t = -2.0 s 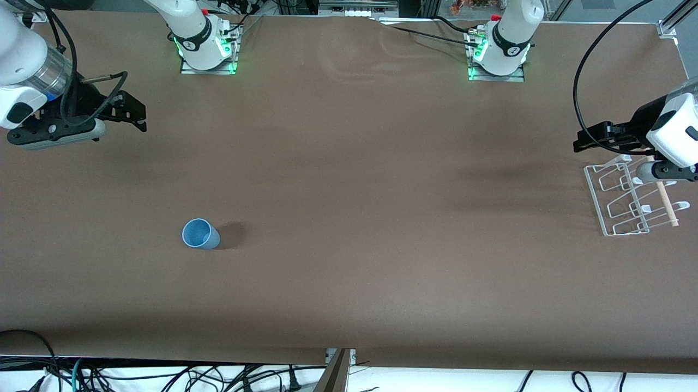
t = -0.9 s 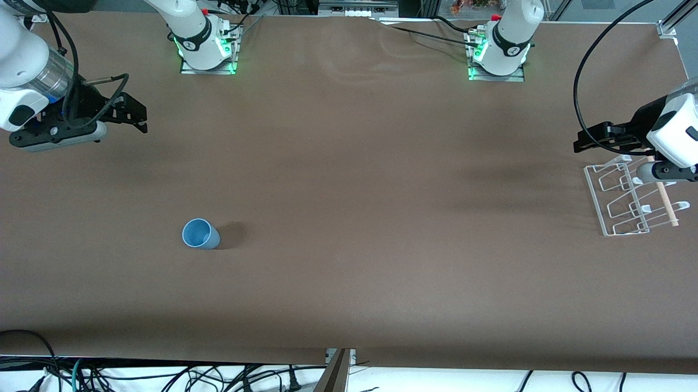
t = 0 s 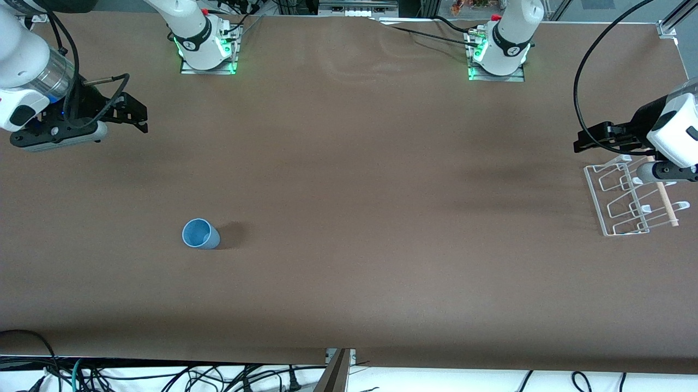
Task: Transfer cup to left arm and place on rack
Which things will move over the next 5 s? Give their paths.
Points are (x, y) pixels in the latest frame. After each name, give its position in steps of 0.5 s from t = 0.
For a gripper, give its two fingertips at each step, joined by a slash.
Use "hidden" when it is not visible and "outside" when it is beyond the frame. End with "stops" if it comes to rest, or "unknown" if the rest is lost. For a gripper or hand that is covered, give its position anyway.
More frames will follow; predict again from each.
blue cup: (201, 234) (201, 234) (201, 234) (201, 234) (201, 234) (201, 234) (200, 234) (205, 229) (233, 214) (296, 199) (372, 195)
robot's left gripper: (576, 147)/(618, 147) (576, 147)/(618, 147) (576, 147)/(618, 147) (577, 148)/(619, 148) (576, 148)/(618, 148) (570, 147)/(612, 148) (561, 147)/(603, 151) (549, 148)/(585, 165) (532, 151)/(558, 181) (504, 157)/(516, 193) (473, 169)/(480, 206)
robot's right gripper: (101, 138)/(144, 130) (103, 140)/(146, 132) (139, 201)/(175, 194) (165, 232)/(197, 226) (155, 244)/(187, 238) (159, 246)/(188, 240) (177, 240)/(189, 238) (192, 232)/(194, 232) (215, 215)/(216, 215) (288, 188)/(290, 189) (376, 181)/(377, 182)

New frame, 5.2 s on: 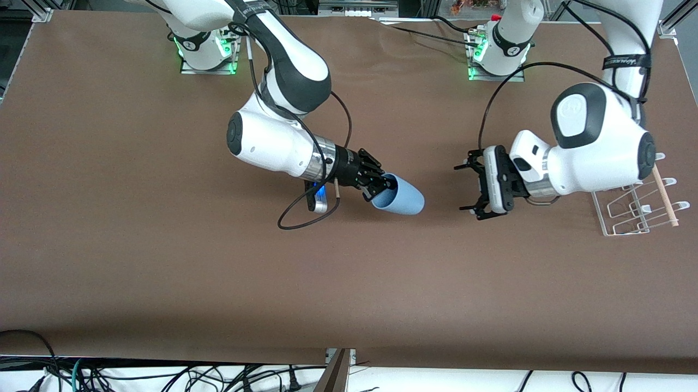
blue cup: (398, 195) (403, 201) (404, 204) (403, 204) (401, 205) (405, 205) (449, 205) (555, 204) (635, 195) (663, 191) (664, 189)
robot's left gripper: (457, 170)/(462, 207) (446, 174)/(450, 211) (444, 188)/(452, 226) (418, 195)/(429, 233) (407, 192)/(415, 229) (404, 196)/(411, 225) (453, 198)/(460, 227) (560, 192)/(569, 221) (656, 175)/(663, 205) (696, 171)/outside (687, 174)/(693, 200)
robot's right gripper: (394, 183)/(394, 185) (402, 189)/(403, 191) (403, 189)/(403, 191) (402, 190)/(402, 192) (401, 190)/(402, 193) (401, 191)/(401, 193) (400, 188)/(401, 198) (382, 184)/(384, 219) (341, 176)/(356, 205) (266, 175)/(290, 196) (148, 134)/(186, 138)

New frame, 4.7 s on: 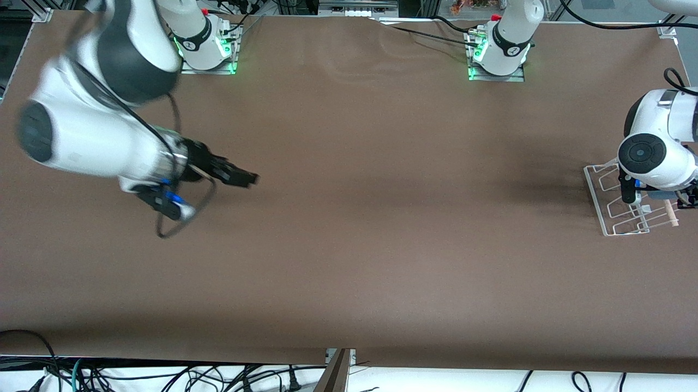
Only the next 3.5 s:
blue cup: (665, 191) (664, 189) (650, 188) (628, 190) stops
robot's left gripper: (694, 171)/outside (682, 173)/(688, 199) (665, 170)/(672, 195) (670, 170)/(682, 201) (664, 164)/outside (617, 140)/(663, 155) (587, 137)/(630, 140) (574, 138)/(617, 140)
robot's right gripper: (223, 162)/(252, 177) (135, 127)/(177, 129) (100, 131)/(141, 127) (91, 134)/(134, 130) (80, 144)/(124, 142) (75, 148)/(118, 146) stops

